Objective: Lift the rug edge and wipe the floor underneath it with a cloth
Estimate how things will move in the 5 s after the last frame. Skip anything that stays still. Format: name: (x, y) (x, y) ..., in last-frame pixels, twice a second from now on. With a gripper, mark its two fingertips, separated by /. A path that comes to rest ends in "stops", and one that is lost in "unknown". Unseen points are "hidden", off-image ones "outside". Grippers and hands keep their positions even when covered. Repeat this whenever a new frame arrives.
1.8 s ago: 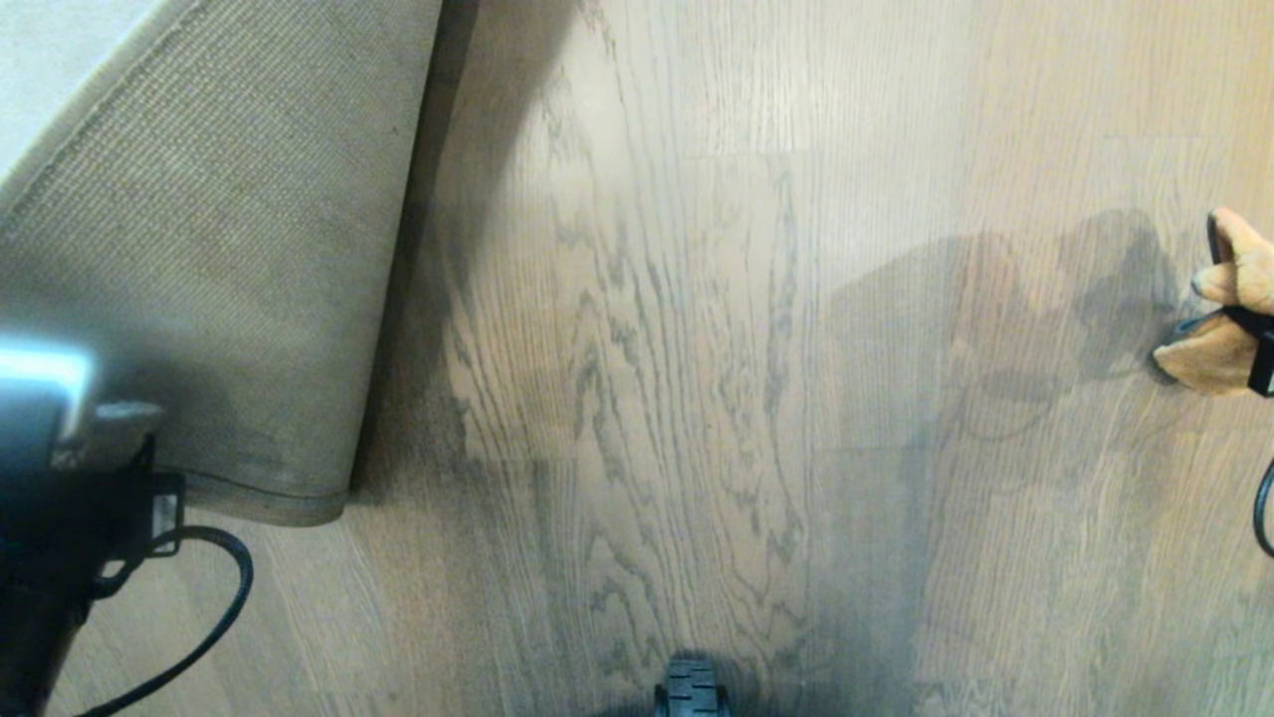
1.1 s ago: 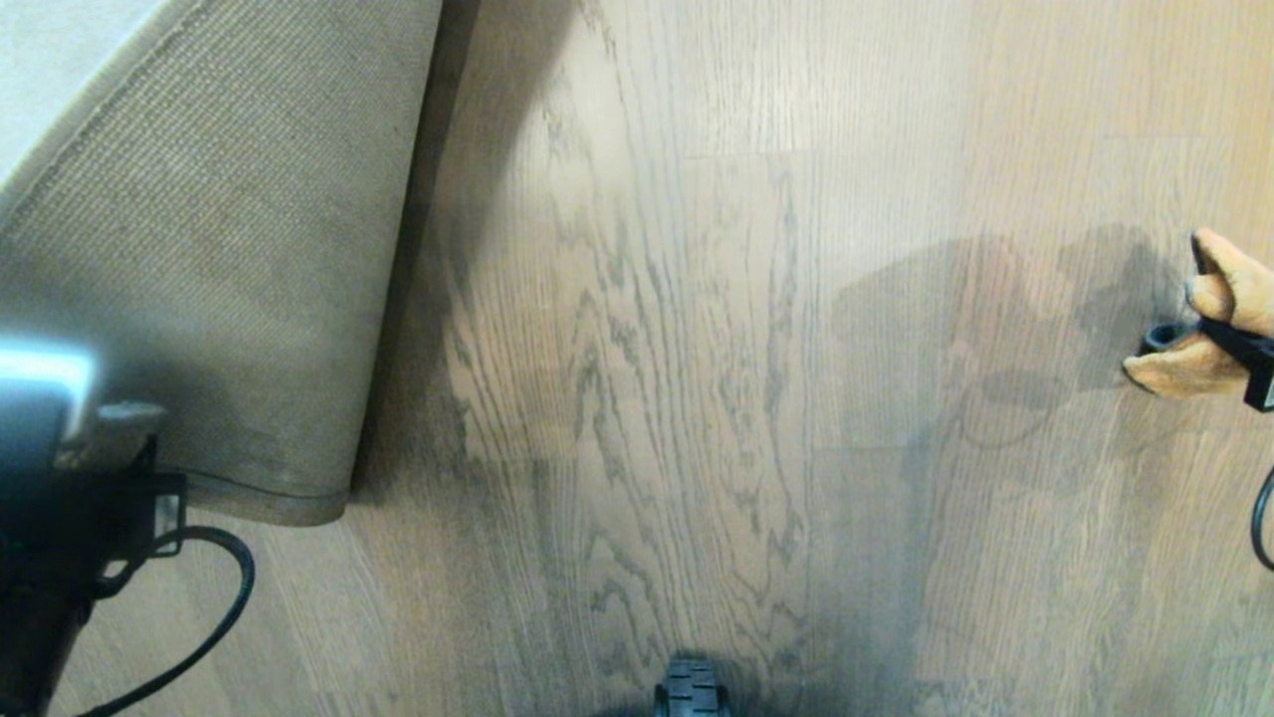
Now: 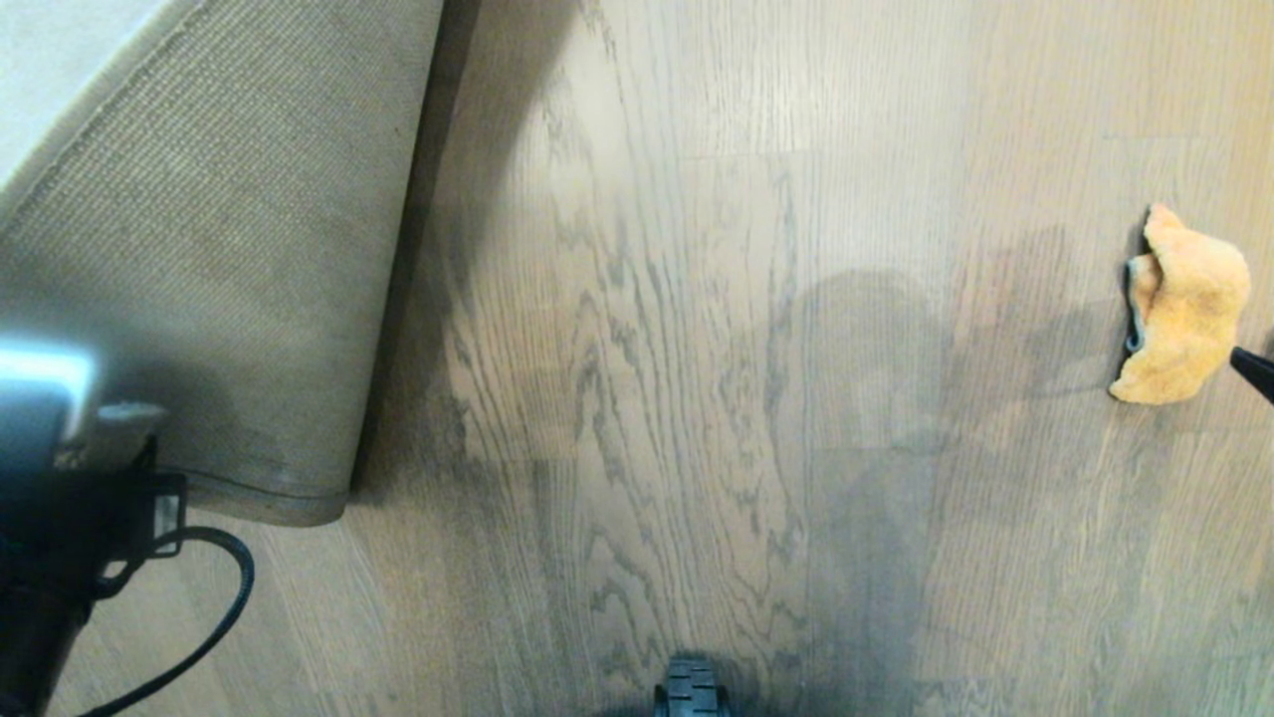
robot's left gripper: (84, 453)/(151, 452) (83, 453)/(150, 452) (82, 453)/(148, 452) (77, 449)/(144, 448) (80, 455)/(147, 455) (91, 463)/(155, 463) (99, 470)/(162, 471) stops
robot's right gripper: (1247, 349)/outside (1269, 345)/outside outside outside (1245, 484)/(1248, 483) (1212, 607)/(1214, 605) (1258, 699)/(1261, 698) outside outside stops

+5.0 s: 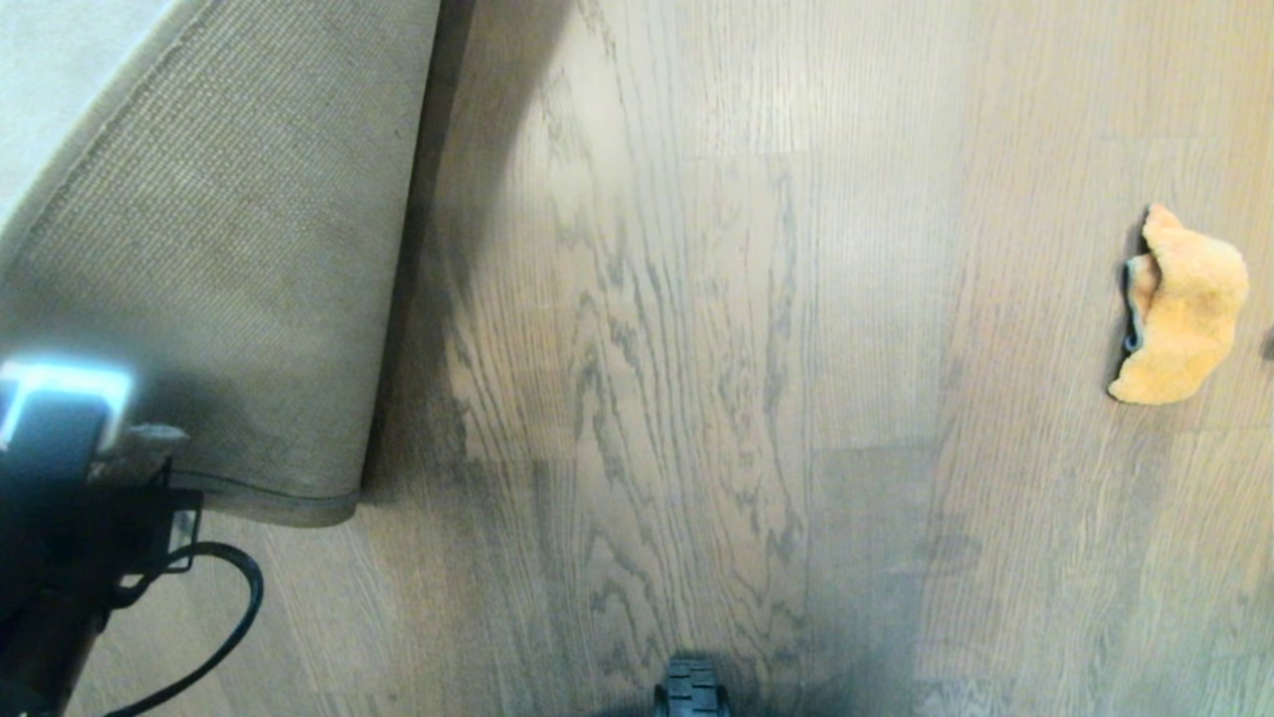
light grey rug: (203, 243) (203, 243) (203, 243) (209, 239) (220, 233) (242, 226) (257, 224) (277, 224) (297, 229) (314, 239) (330, 248)
robot's left gripper: (103, 470)/(166, 471) (104, 469)/(166, 471) (105, 472)/(167, 473) (91, 441)/(155, 443) (95, 410)/(158, 412) (94, 398)/(171, 402) (61, 395)/(213, 403) (68, 384)/(244, 393) (141, 387)/(309, 393) (212, 362)/(368, 375) (252, 407)/(401, 432)

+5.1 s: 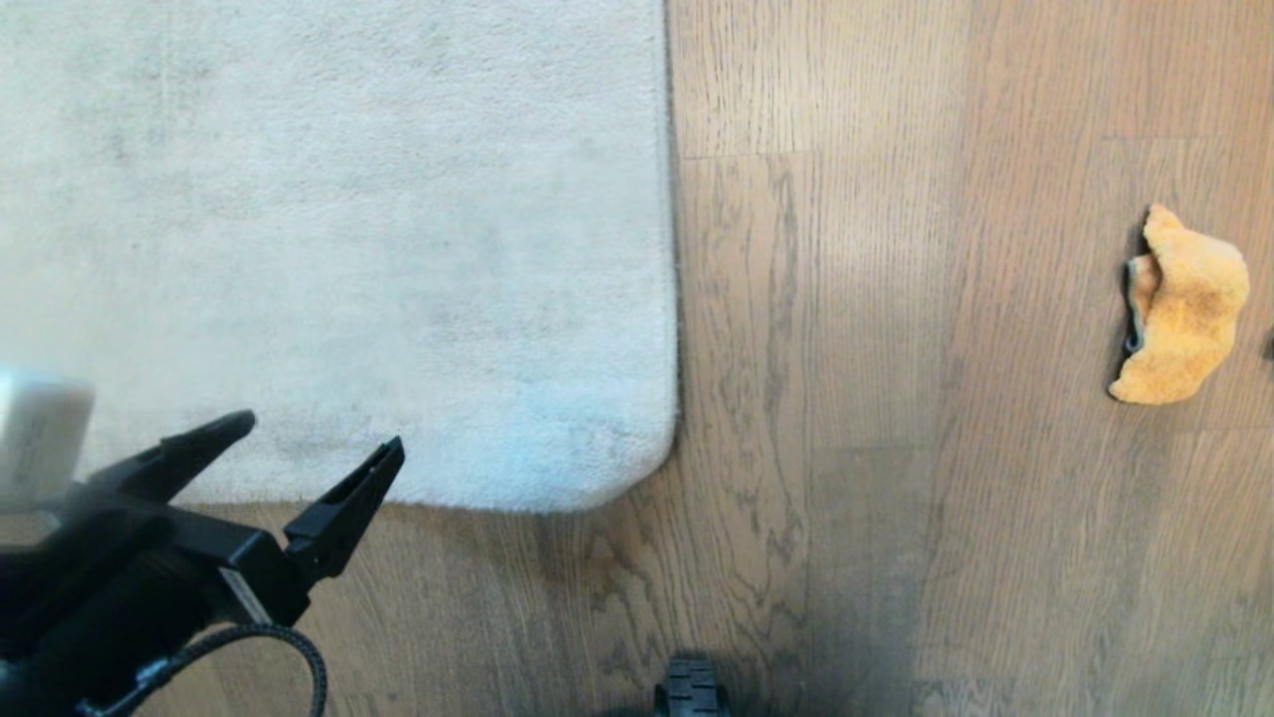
robot's left gripper: (259, 421)/(400, 447) (315, 495)/(357, 505) (338, 586)/(341, 587) (342, 626)/(345, 627) (443, 587)/(445, 588) (520, 516)/(523, 516) (581, 475)/(583, 475) (609, 453)/(612, 453) (644, 475)/(646, 476) (601, 516)/(604, 517) (612, 500)/(614, 501)

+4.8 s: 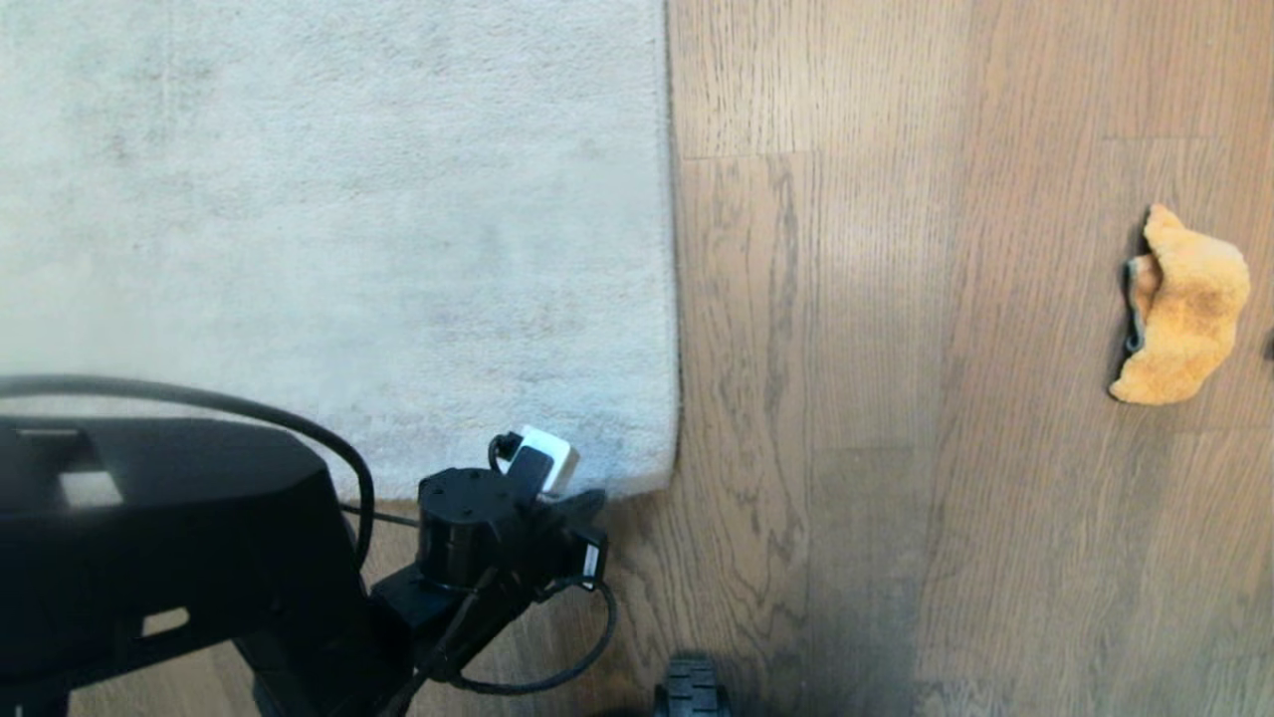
robot's left gripper: (603, 500)/(605, 501) (616, 502)/(617, 503) (603, 496)/(604, 497) (592, 481)/(594, 482) (496, 460)/(498, 461) (377, 477)/(380, 478) (230, 574)/(233, 574) (172, 693)/(175, 694) outside outside outside

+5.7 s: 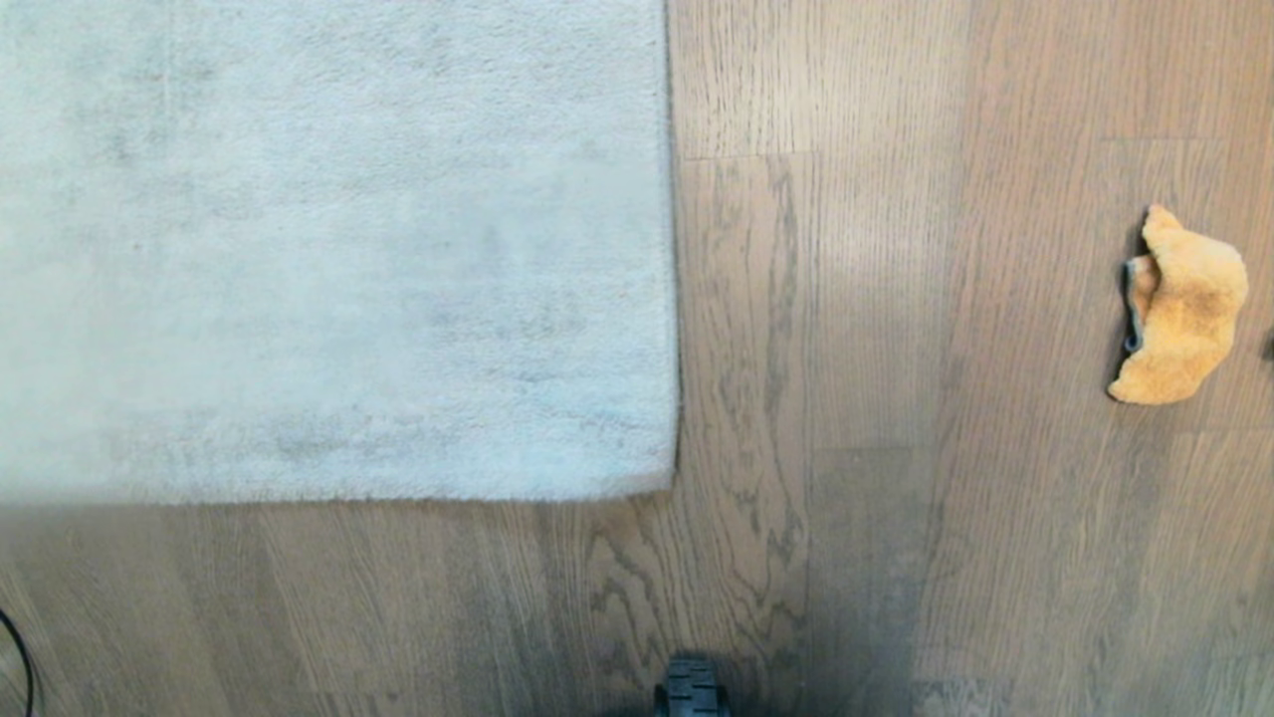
orange cloth: (1184, 307) (1184, 307) (1184, 307) (1183, 307) (1159, 318) (1106, 342) (1066, 368) (1032, 395) (1004, 420) (982, 446) (966, 471)
light grey rug: (334, 251) (334, 251) (334, 251) (334, 251) (334, 254) (334, 259) (334, 266) (332, 275) (332, 284) (333, 296) (339, 311)

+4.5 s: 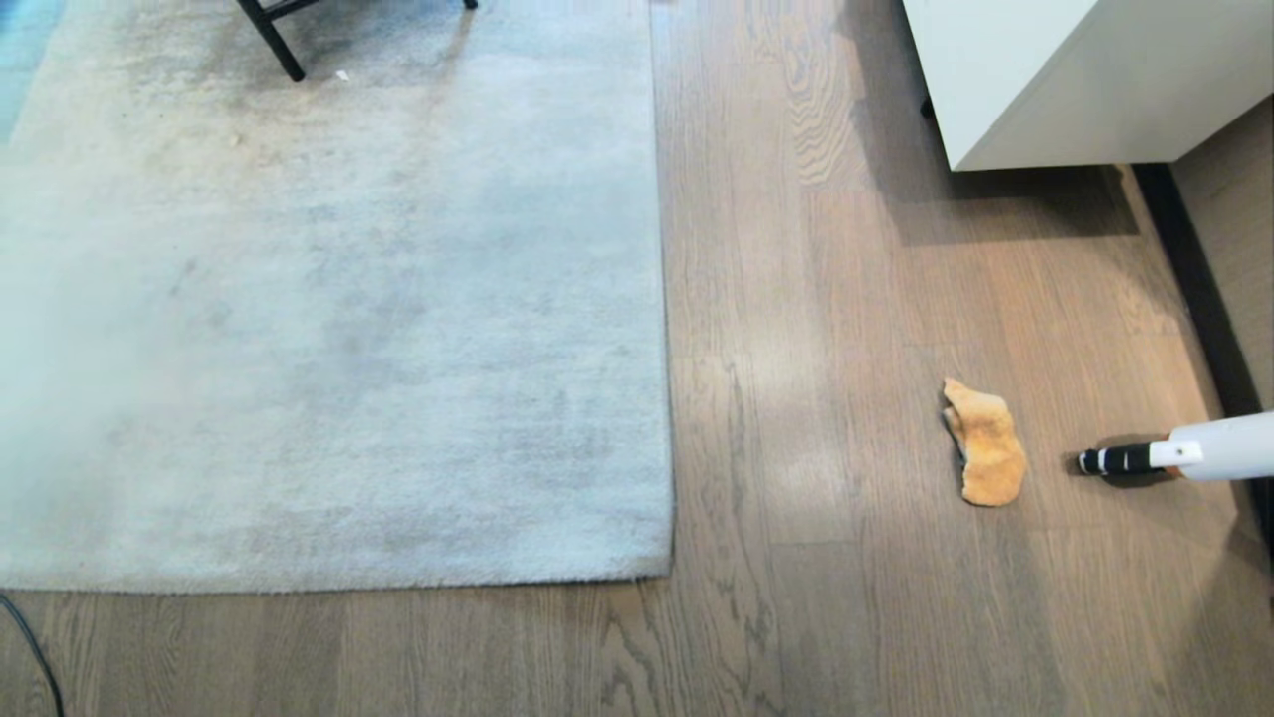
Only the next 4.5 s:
orange cloth: (983, 444) (967, 470) (955, 496) (944, 524) (934, 552) (927, 580) (926, 592) stops
light grey rug: (332, 295) (338, 310) (346, 337) (354, 369) (362, 402) (366, 437) (368, 450) stops

